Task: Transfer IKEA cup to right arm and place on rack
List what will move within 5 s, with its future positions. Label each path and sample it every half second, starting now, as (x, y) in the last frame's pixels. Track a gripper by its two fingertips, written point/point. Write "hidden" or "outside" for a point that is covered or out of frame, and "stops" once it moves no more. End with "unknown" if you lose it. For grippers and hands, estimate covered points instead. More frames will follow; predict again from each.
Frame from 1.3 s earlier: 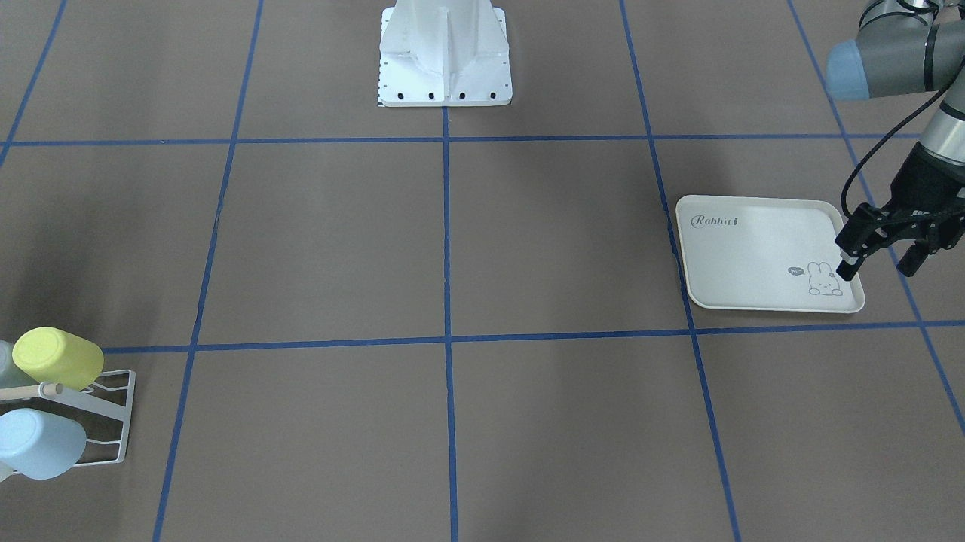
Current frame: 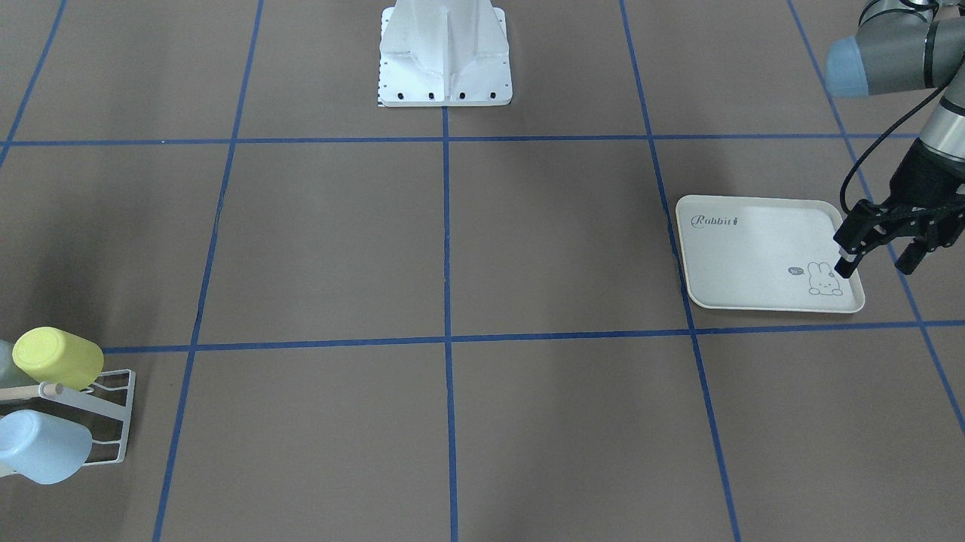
robot's left gripper: (901, 272)/(844, 274) (900, 272)/(842, 274) (906, 266)/(848, 268) outside/(911, 238) outside outside outside/(960, 166) outside/(957, 153) outside/(952, 146) outside/(941, 139) outside/(943, 146)

